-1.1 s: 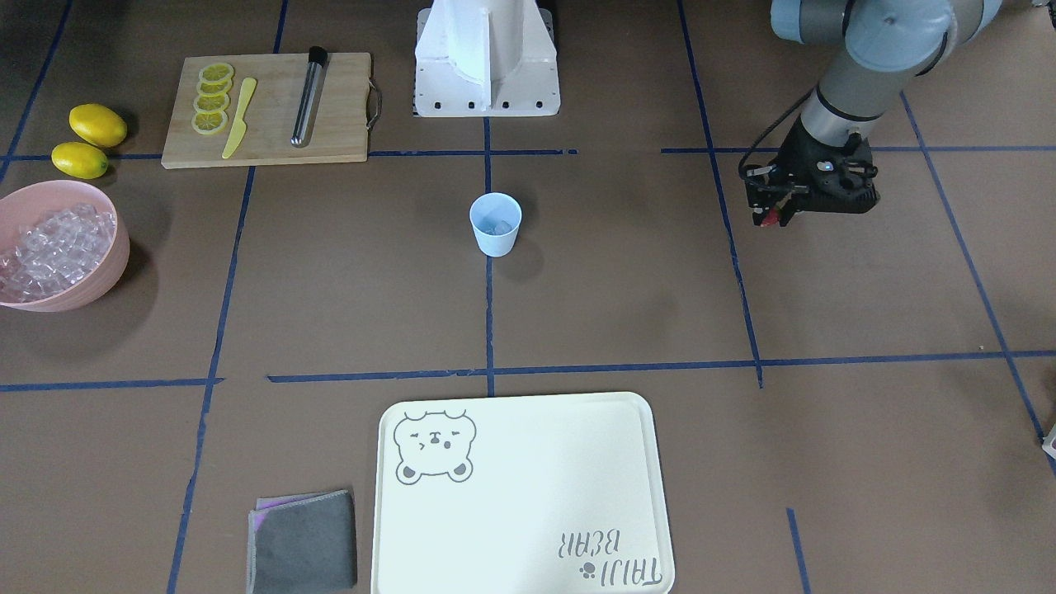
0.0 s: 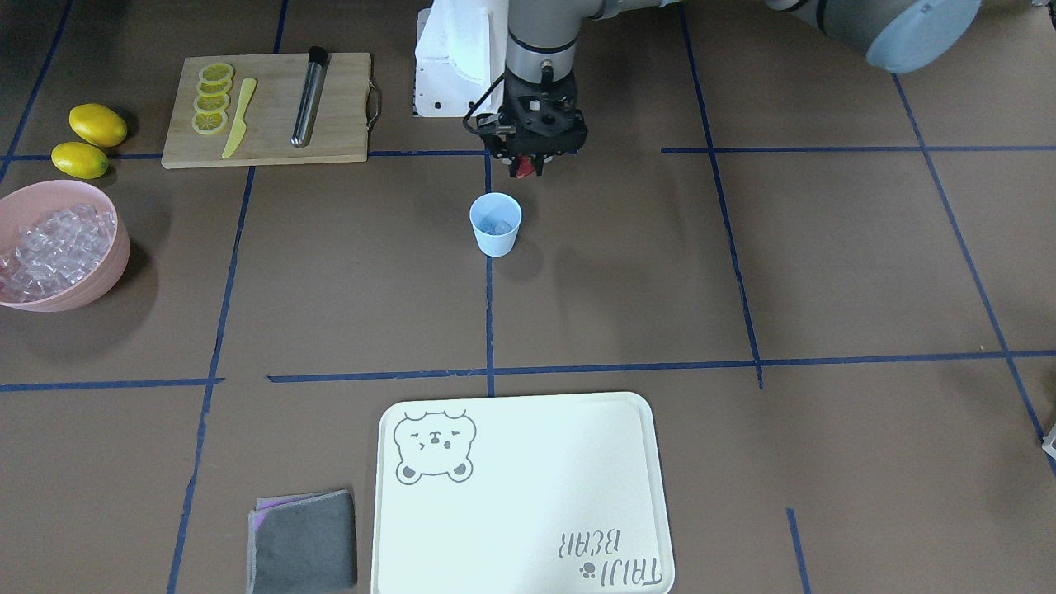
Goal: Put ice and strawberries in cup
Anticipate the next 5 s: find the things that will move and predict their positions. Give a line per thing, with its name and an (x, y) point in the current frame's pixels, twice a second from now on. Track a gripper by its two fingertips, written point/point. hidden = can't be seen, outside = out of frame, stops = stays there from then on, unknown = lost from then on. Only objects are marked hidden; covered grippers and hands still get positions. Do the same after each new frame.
red strawberry: (525, 167) (513, 186) (502, 206) (491, 225) stops
black robot gripper: (513, 175)/(538, 173) (501, 188)/(528, 187) (489, 202)/(517, 201) (477, 216)/(507, 216) (574, 224)/(608, 224) (673, 231)/(711, 231) outside outside outside outside outside

